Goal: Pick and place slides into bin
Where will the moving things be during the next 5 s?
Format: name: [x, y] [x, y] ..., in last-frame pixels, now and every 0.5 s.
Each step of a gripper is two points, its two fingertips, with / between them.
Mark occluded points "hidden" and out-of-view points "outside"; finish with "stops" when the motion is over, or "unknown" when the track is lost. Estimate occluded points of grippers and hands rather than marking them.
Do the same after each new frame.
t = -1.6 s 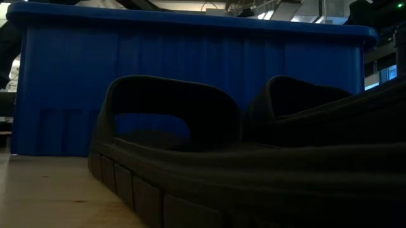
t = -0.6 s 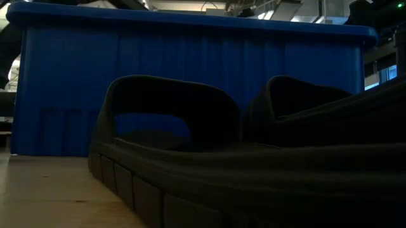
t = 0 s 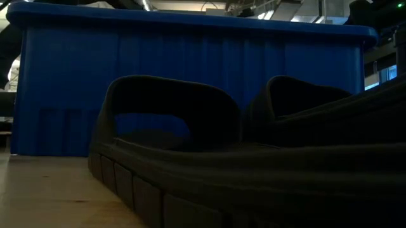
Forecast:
black robot gripper: [160, 104]/[185, 104] [164, 95]/[190, 95] [169, 85]/[194, 85] [171, 82]/[197, 82] [171, 89]/[197, 89] [174, 85]/[200, 85] [174, 85]/[200, 85] [174, 85]/[200, 85] [174, 85]/[200, 85] [172, 88]/[197, 88] [170, 91]/[195, 91]

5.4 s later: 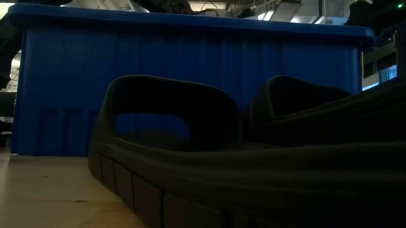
blue plastic bin: [189, 86] [189, 86] [189, 86] [187, 87] [183, 88] [183, 88] [183, 89] stops
black robot gripper: [168, 94]/[193, 94] [170, 93]/[195, 93] [166, 98]/[192, 98] [163, 102]/[188, 102] [160, 106]/[186, 106] [161, 104]/[187, 104] [161, 105]/[186, 105] [160, 106]/[185, 106] [160, 104]/[185, 104] [159, 99]/[185, 99] [159, 94]/[184, 94]

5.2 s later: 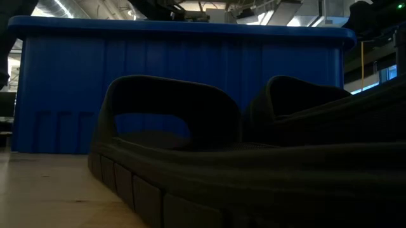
dark olive slide sandal: [254, 161] [254, 161] [254, 161] [254, 161] [254, 161] [254, 161] [254, 161] [254, 161] [254, 161] [253, 154] [252, 147]
black robot gripper: [159, 92]/[184, 92] [160, 99]/[186, 99] [162, 104]/[187, 104] outside outside outside outside outside [142, 85]/[146, 90] [147, 91]/[152, 92] [151, 96]/[157, 95]

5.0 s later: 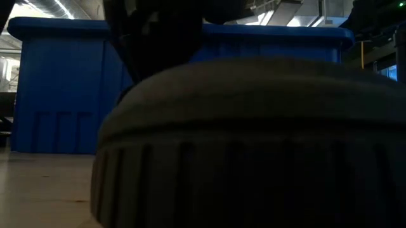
dark olive slide sandal: [252, 147] [217, 77] [181, 6] hidden [167, 13] hidden hidden hidden hidden hidden hidden
black robot gripper: [151, 96]/[157, 95] outside outside outside outside [128, 51]/[134, 51] [124, 68]/[130, 68] [110, 84]/[116, 84] [102, 91]/[108, 91] [100, 97]/[108, 97] [99, 103]/[110, 103]

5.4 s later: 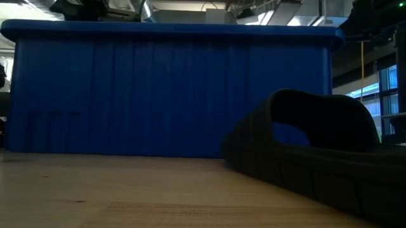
black robot gripper: [98, 108]/[111, 108] [96, 107]/[118, 107] [97, 102]/[122, 102] [99, 94]/[124, 94] [101, 85]/[127, 85] [113, 75]/[139, 75] [125, 64]/[151, 64] outside outside outside [313, 19]/[298, 10]

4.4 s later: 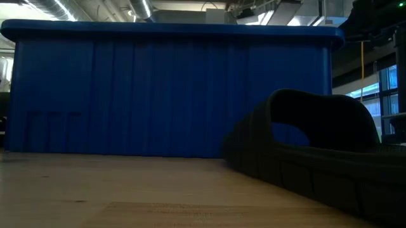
dark olive slide sandal: [322, 156] [322, 156] [322, 156] [322, 157] [321, 158] [319, 151] [322, 123] [333, 85] hidden hidden [193, 8]
black robot gripper: outside outside [309, 56]/[291, 46] [301, 113]/[281, 102] [297, 113]/[286, 107] [280, 112]/[272, 107] [271, 103]/[263, 98] [274, 77]/[266, 73] outside outside outside

